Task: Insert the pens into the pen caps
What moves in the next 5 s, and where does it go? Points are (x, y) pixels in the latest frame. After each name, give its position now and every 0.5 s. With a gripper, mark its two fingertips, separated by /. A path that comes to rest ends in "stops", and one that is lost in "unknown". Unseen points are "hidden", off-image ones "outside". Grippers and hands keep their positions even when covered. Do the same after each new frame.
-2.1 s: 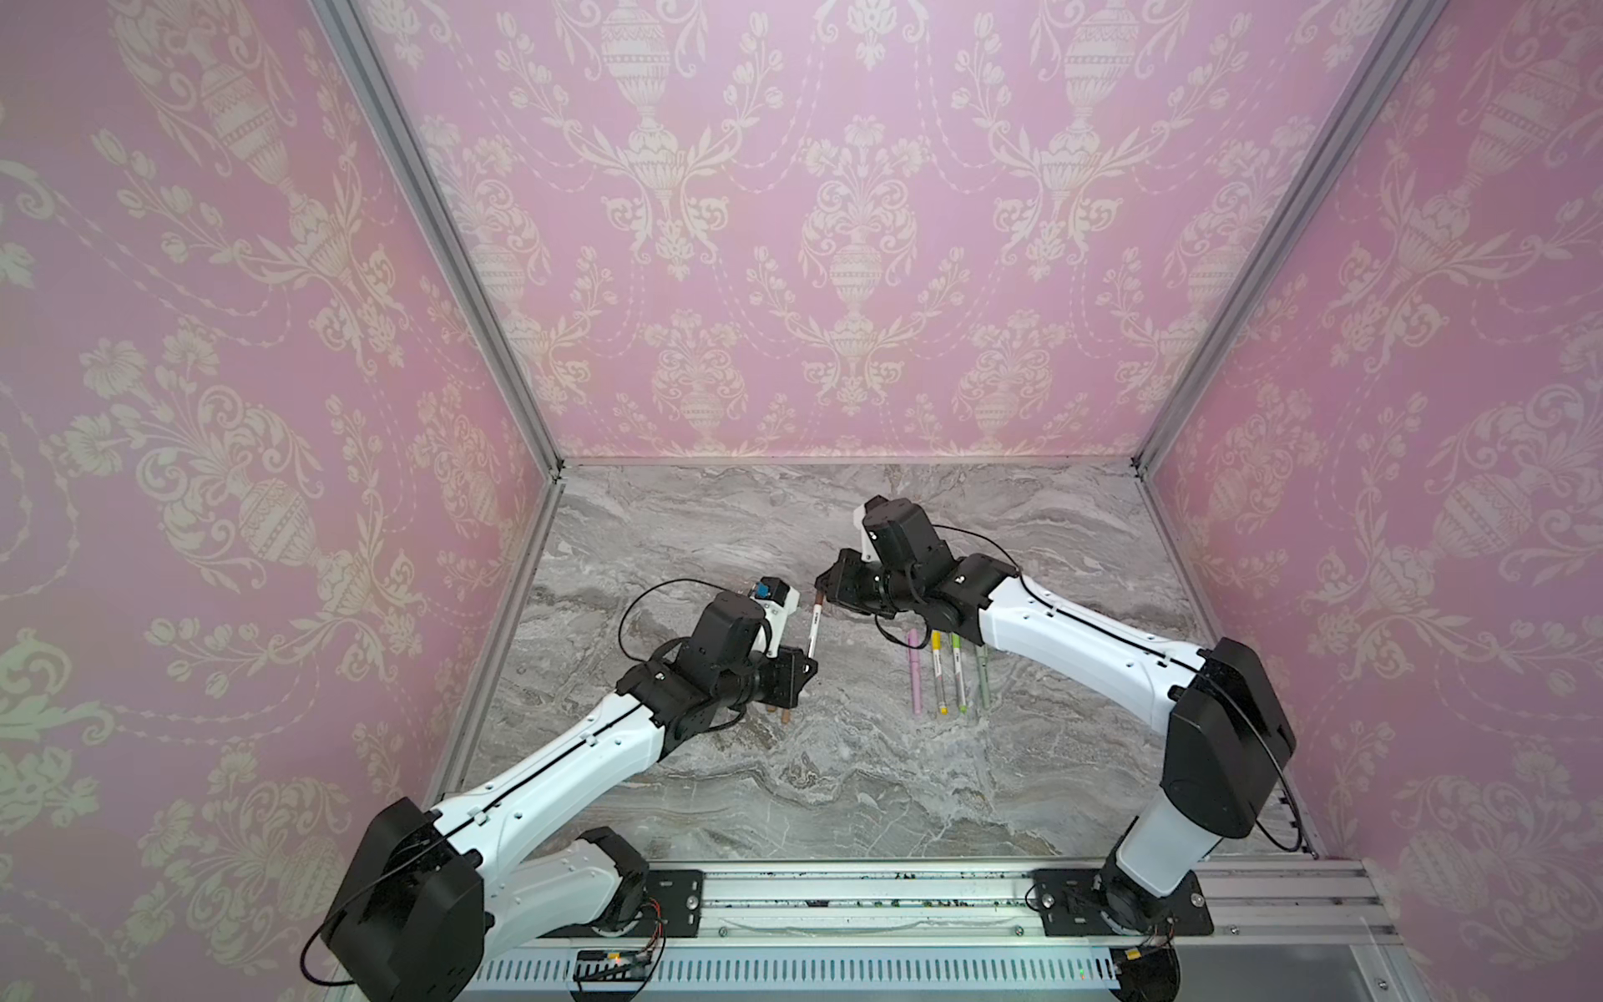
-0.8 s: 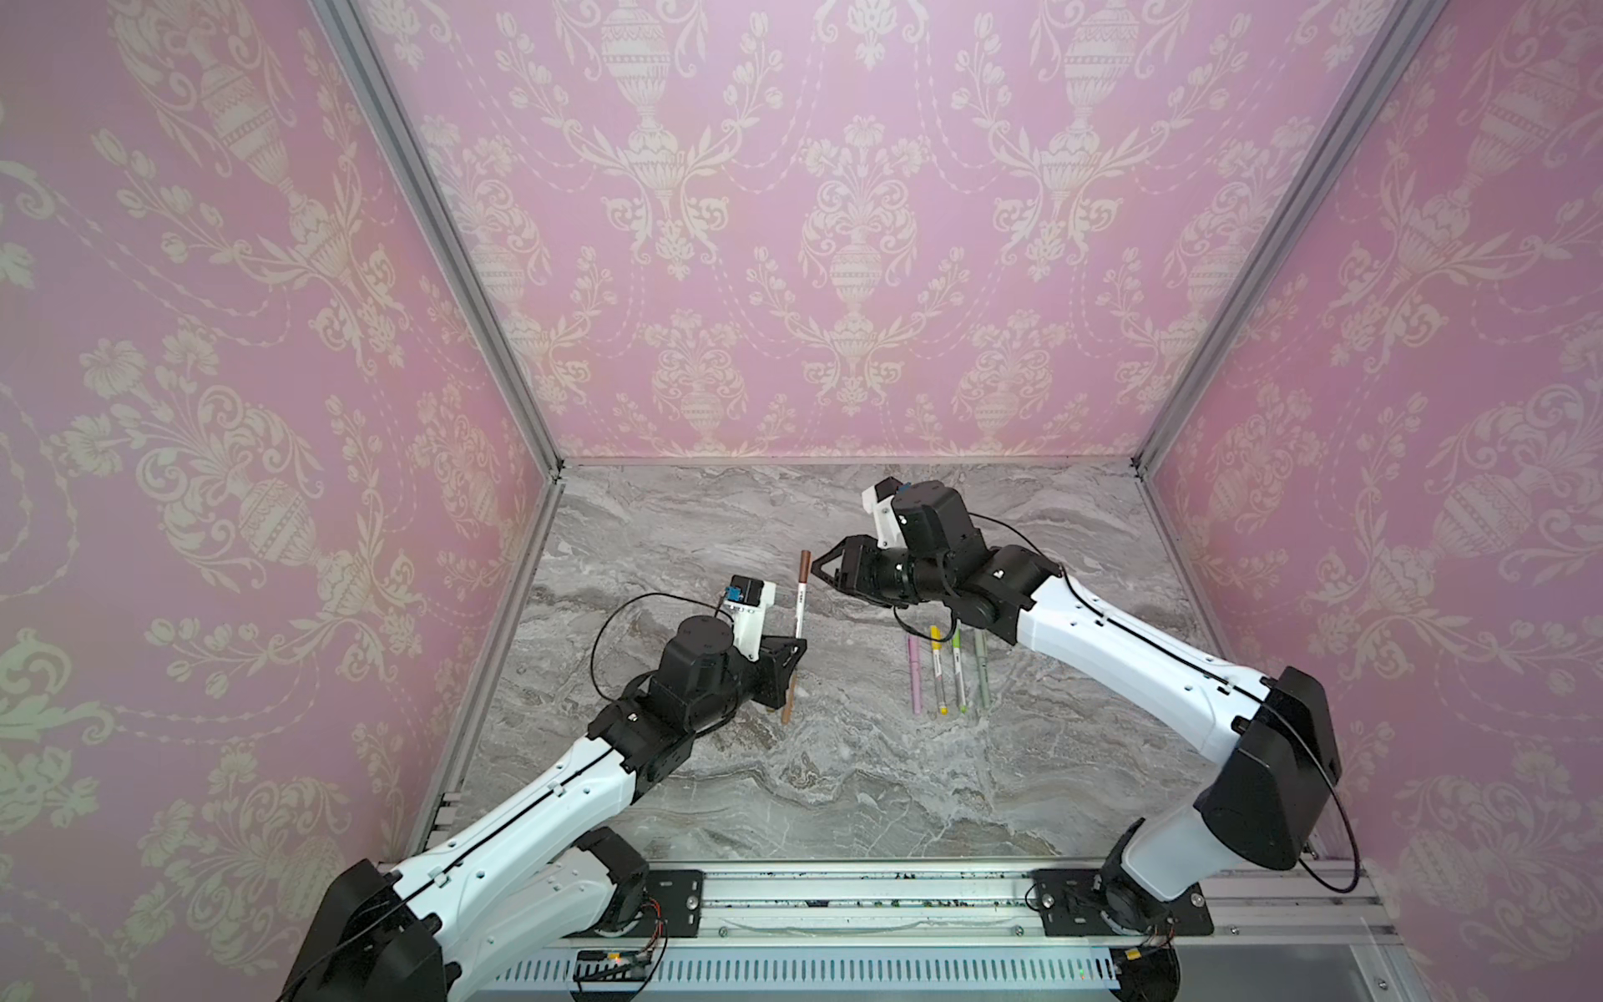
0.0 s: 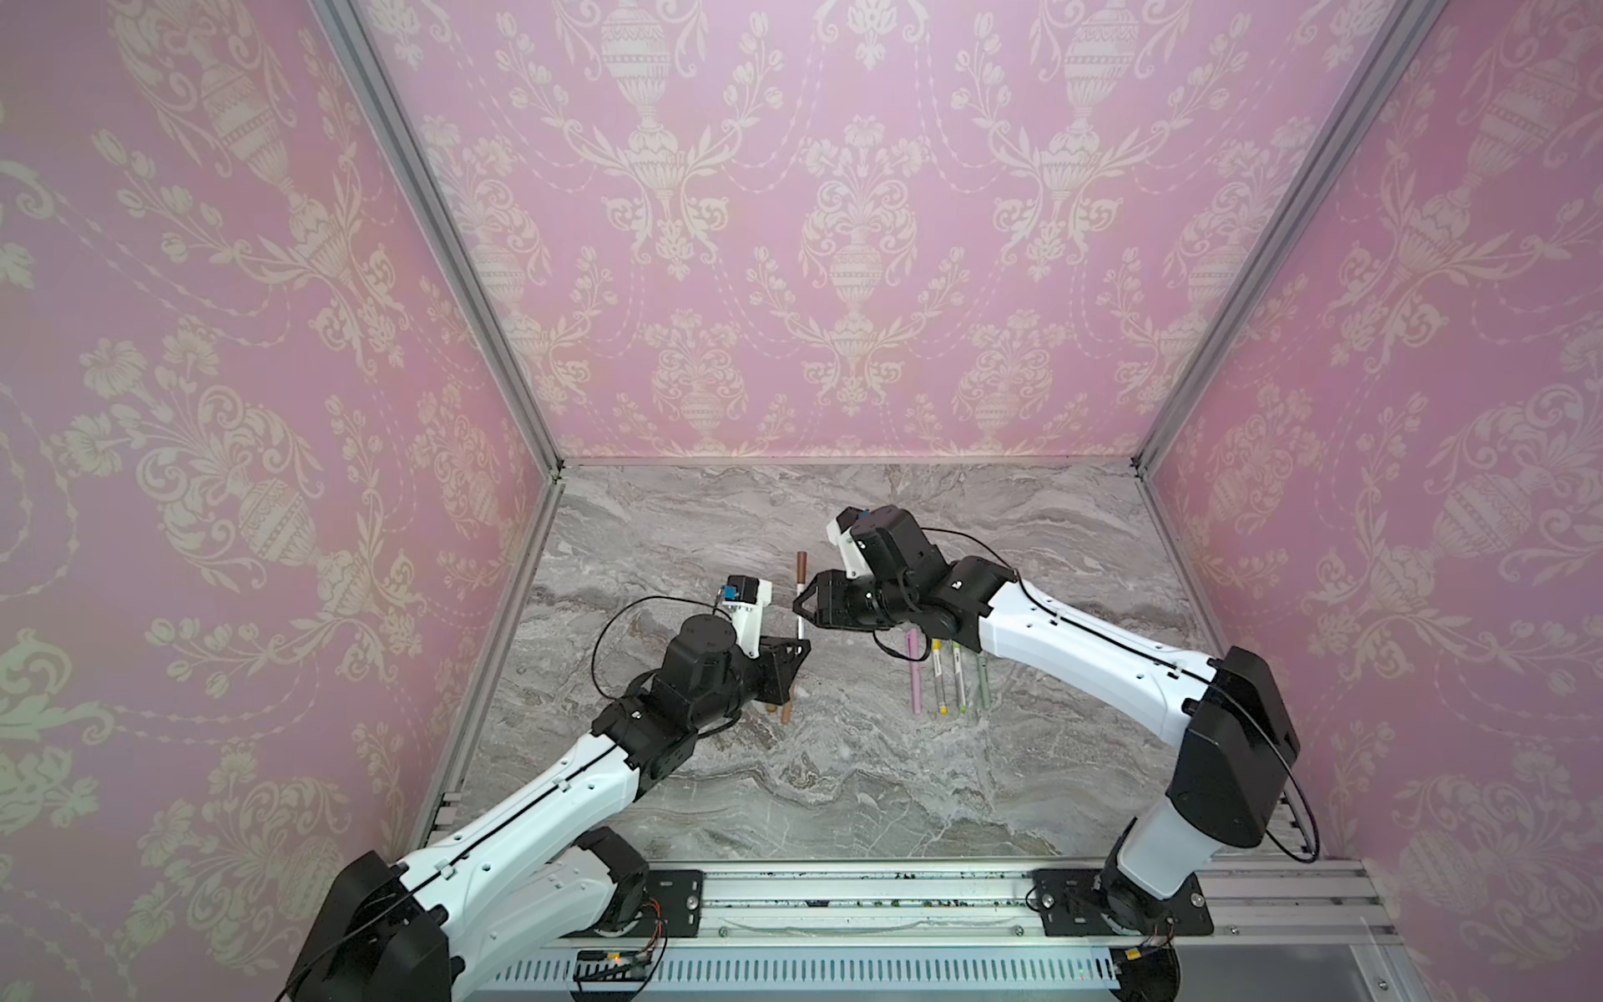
white pen: (799, 609) (826, 623) (853, 637) (866, 658) (877, 679) stops
reddish-brown pen cap: (801, 566) (828, 580) (855, 594) hidden hidden hidden hidden hidden hidden hidden (879, 644)
tan pen: (789, 686) (789, 686) (789, 686) (789, 686) (789, 686) (789, 686) (789, 686) (792, 686) (805, 682) (818, 644) (815, 605)
robot's left gripper: (803, 645)/(808, 646) (807, 646)/(812, 647) (777, 649)/(817, 656) (766, 655)/(810, 662) (763, 655)/(807, 663) (746, 655)/(793, 661) (689, 660)/(745, 656) (686, 668)/(743, 663) (688, 670)/(745, 665) (740, 665)/(789, 667) (809, 640)/(843, 644)
robot's right gripper: (794, 606)/(816, 609) (797, 607)/(802, 608) (839, 625)/(844, 625) (869, 678)/(875, 679) (870, 673)/(883, 674) (859, 655)/(878, 656) (788, 677)/(810, 675) (785, 681)/(805, 678) (797, 681)/(802, 680) (825, 623)/(830, 624) (809, 613)/(813, 614)

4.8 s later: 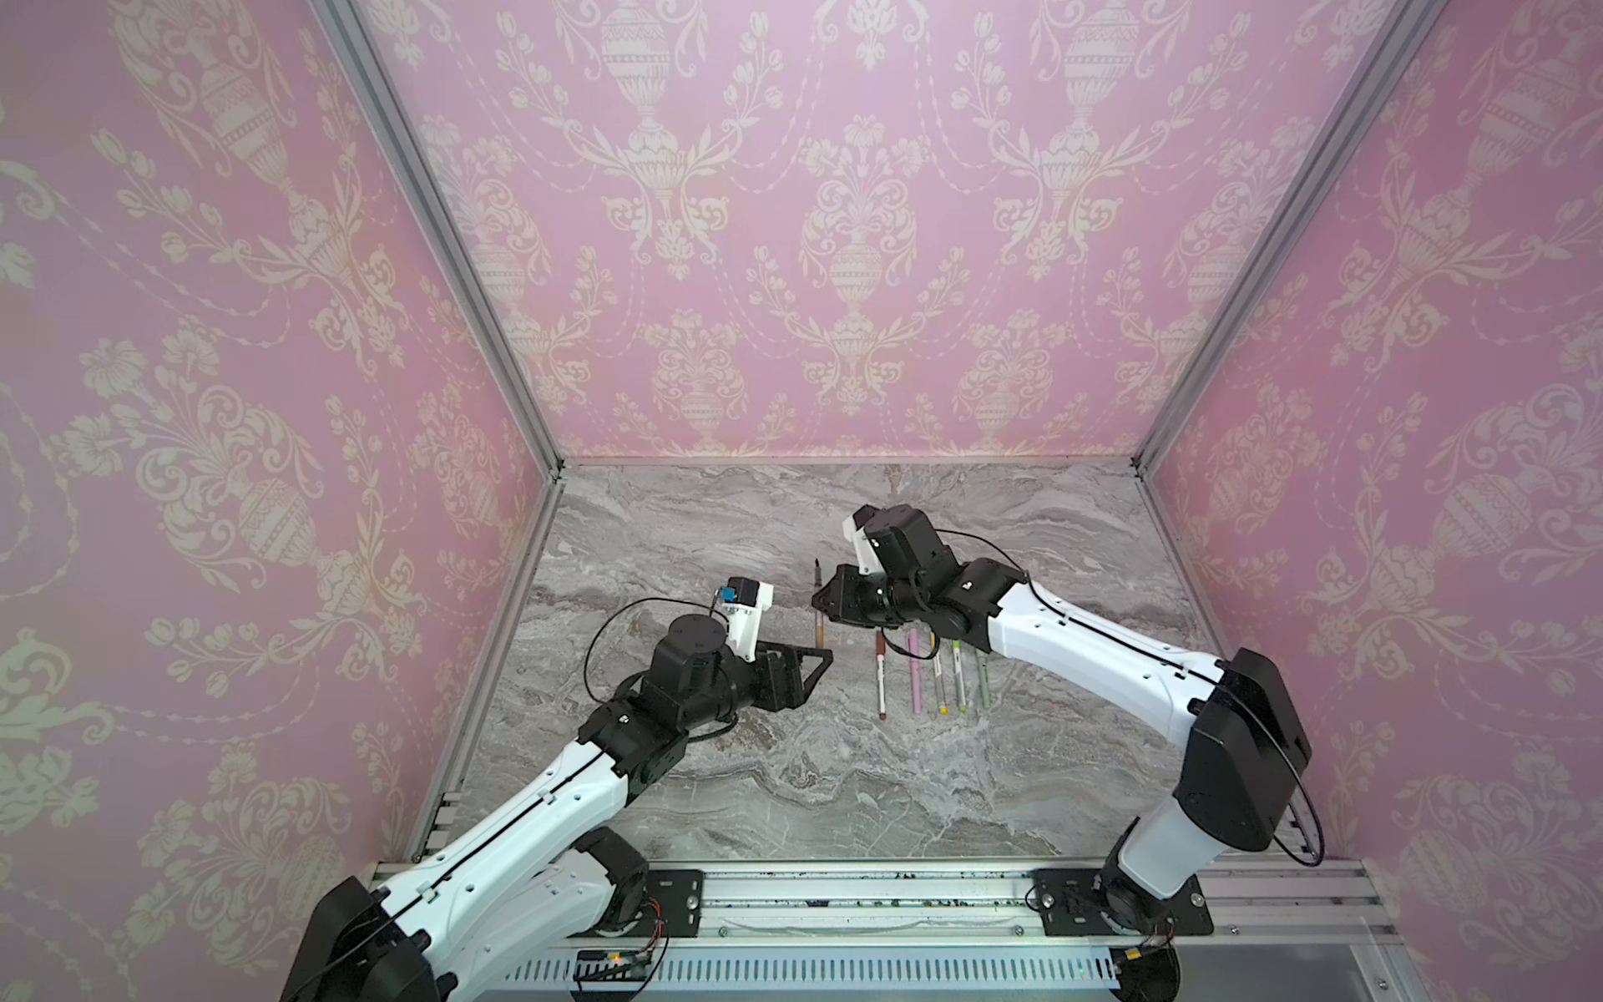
tan pen: (819, 604) (811, 606) (766, 608) (720, 610) (688, 618) (666, 629) (670, 629) (673, 629) (718, 630) (787, 647) (799, 644)
orange-tan pen cap: hidden (774, 691) (774, 691) (774, 691) hidden hidden hidden hidden hidden (837, 574) (819, 582)
robot's left gripper: (793, 651)/(830, 657) (815, 639)/(843, 642) (813, 626)/(822, 626) (768, 620)/(773, 620) (679, 651)/(686, 649) (676, 656)/(683, 654) (680, 656)/(687, 655) (683, 656)/(690, 655) (732, 654)/(738, 653) (799, 678)/(805, 679) (804, 673)/(809, 675)
robot's right gripper: (815, 600)/(819, 601) (807, 604)/(811, 605) (806, 602)/(810, 603) (798, 598)/(816, 601) (769, 665)/(799, 660) (763, 703)/(785, 695) (771, 693)/(786, 687) (777, 690)/(784, 687) (825, 640)/(831, 641) (836, 569)/(841, 572) (815, 569)/(819, 572)

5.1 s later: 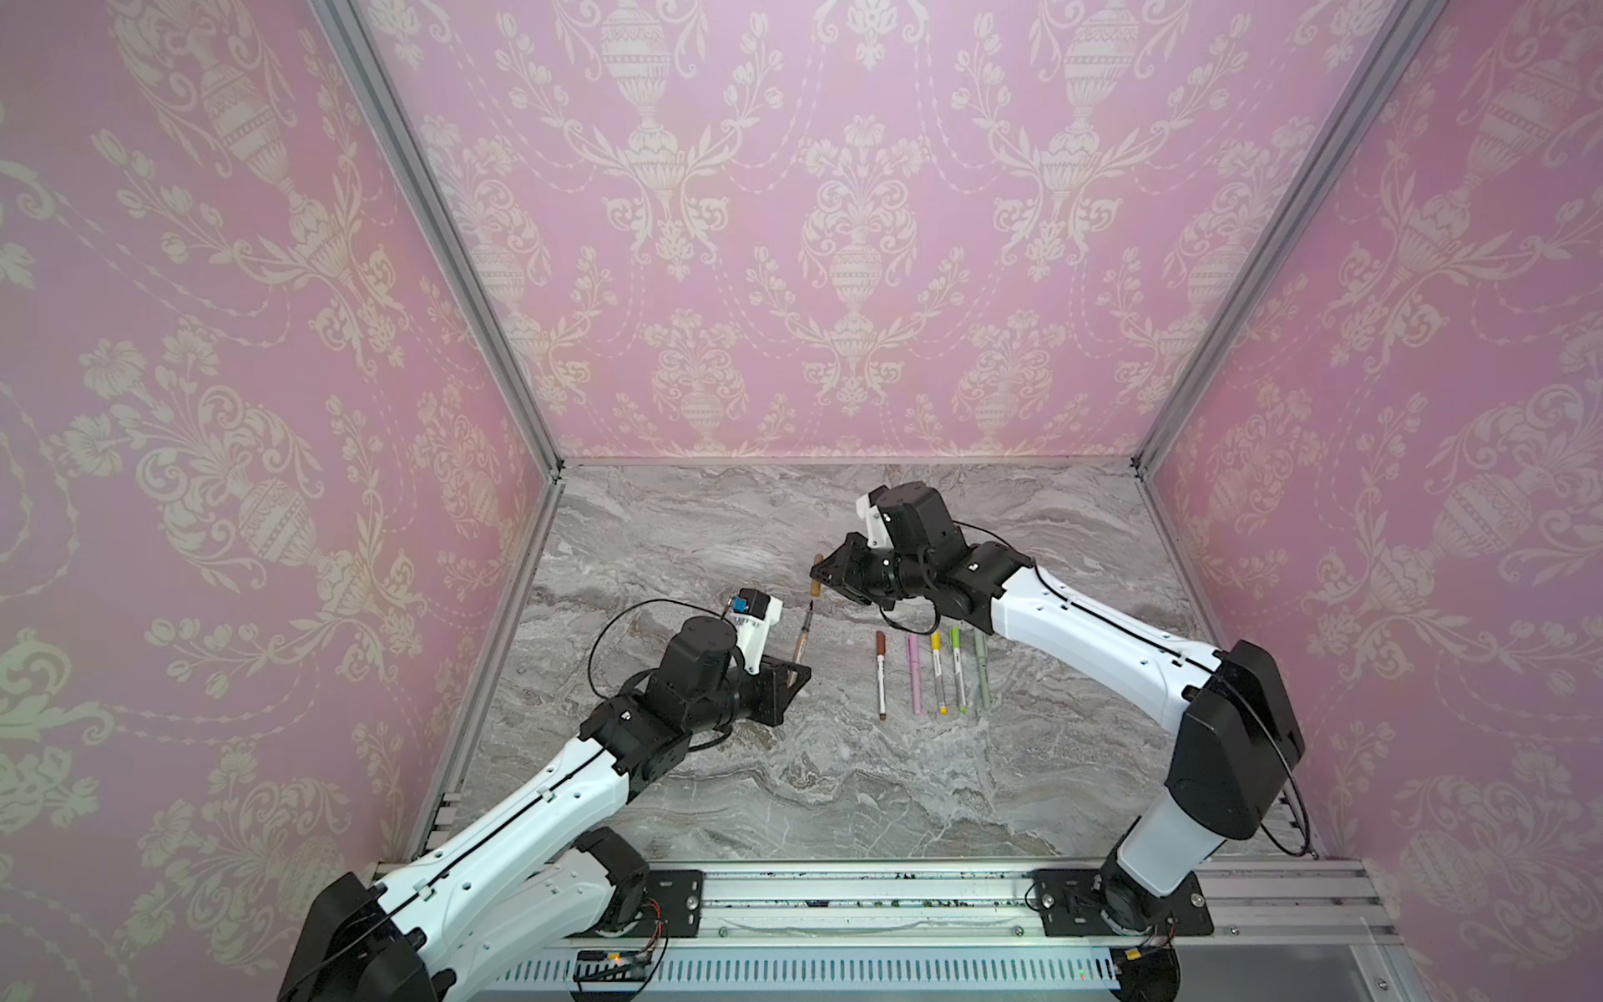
tan pen: (799, 644) (799, 639) (796, 639) (791, 630) (784, 614) (776, 614) (794, 606) (794, 605) (799, 606) (817, 623) (832, 641)
robot's left gripper: (804, 673)/(809, 674) (801, 669)/(807, 671) (800, 667)/(806, 668) (799, 648)/(805, 649) (788, 637)/(794, 638) (775, 635)/(781, 637) (795, 635)/(801, 637) (801, 640)/(807, 641) (805, 634)/(810, 635) (773, 660)/(814, 661) (712, 666)/(768, 664)
robot's right gripper: (814, 571)/(818, 573) (810, 576)/(814, 579) (801, 587)/(806, 589) (795, 589)/(800, 590) (786, 586)/(790, 587) (777, 590)/(782, 591) (799, 579)/(809, 581) (803, 585)/(818, 586) (789, 614)/(793, 614) (809, 599)/(814, 599) (833, 657)/(838, 658)

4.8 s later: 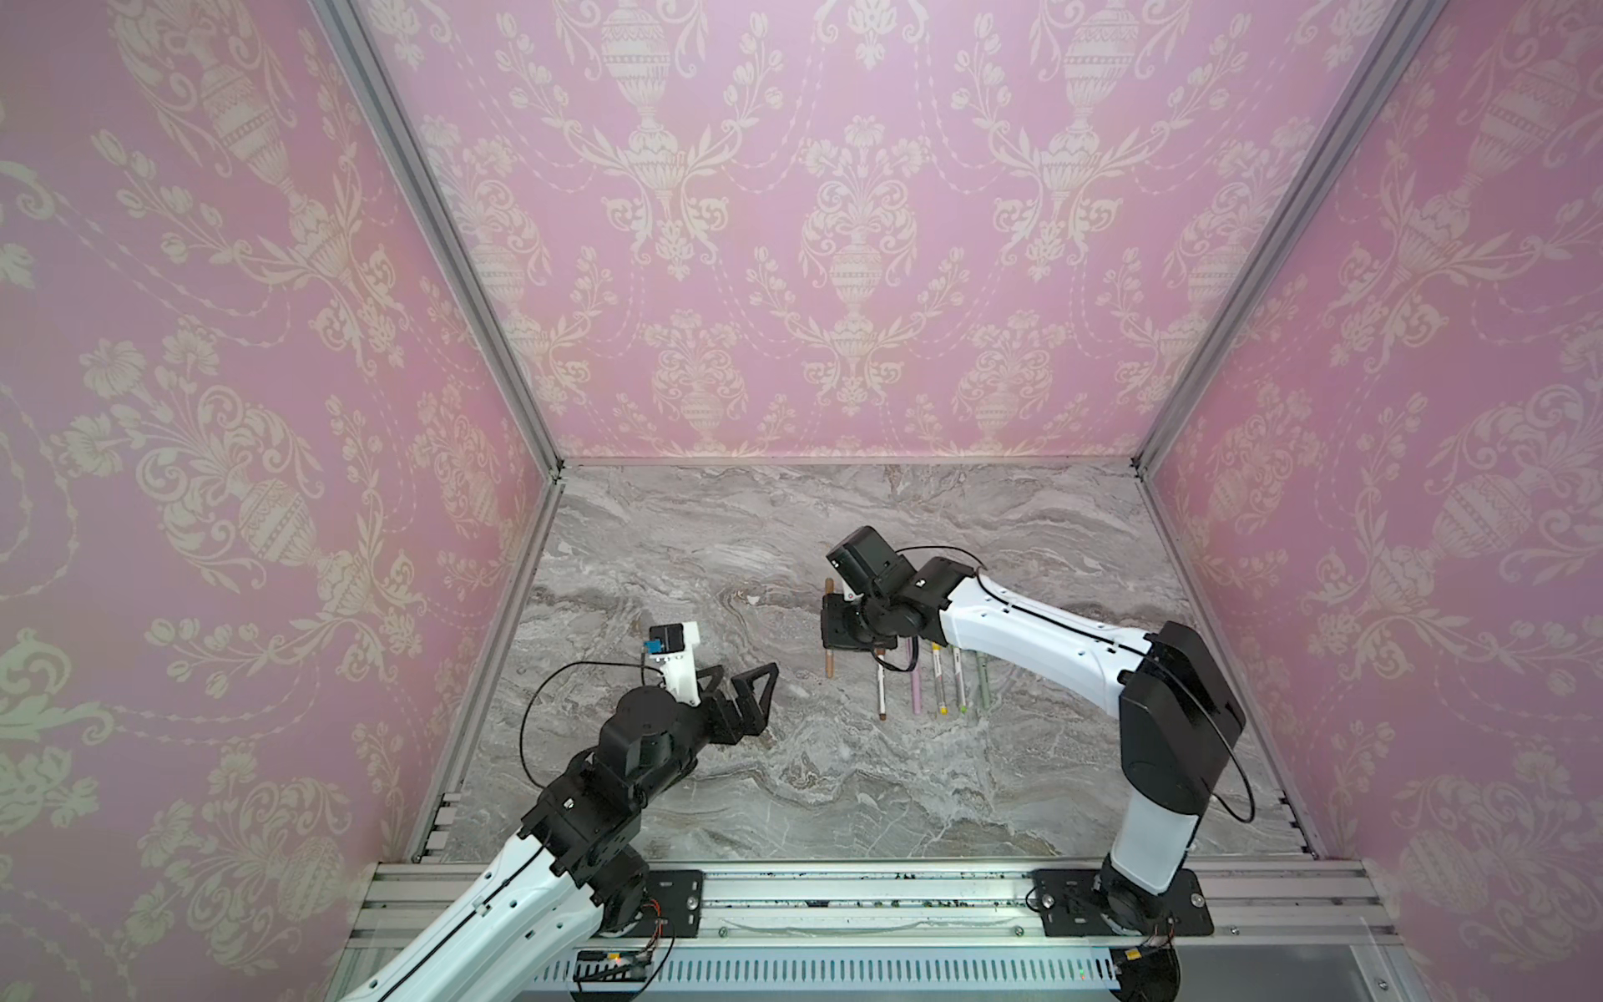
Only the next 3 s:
tan pen: (829, 634) (837, 655) (847, 674) stops
orange-tan pen cap: (829, 596) hidden hidden (844, 644) stops
robot's left gripper: (723, 671)/(776, 670) (713, 661)/(771, 661) (693, 631)/(758, 634) (593, 591)/(663, 575) (585, 639)/(649, 625) (612, 616)/(672, 609) (612, 602)/(672, 595)
robot's right gripper: (825, 633)/(830, 634) (843, 675)/(848, 676) (839, 670)/(862, 671) (928, 566)/(955, 562) (1056, 642)/(1092, 643) (1044, 613)/(1075, 614) (1006, 592)/(1060, 585)

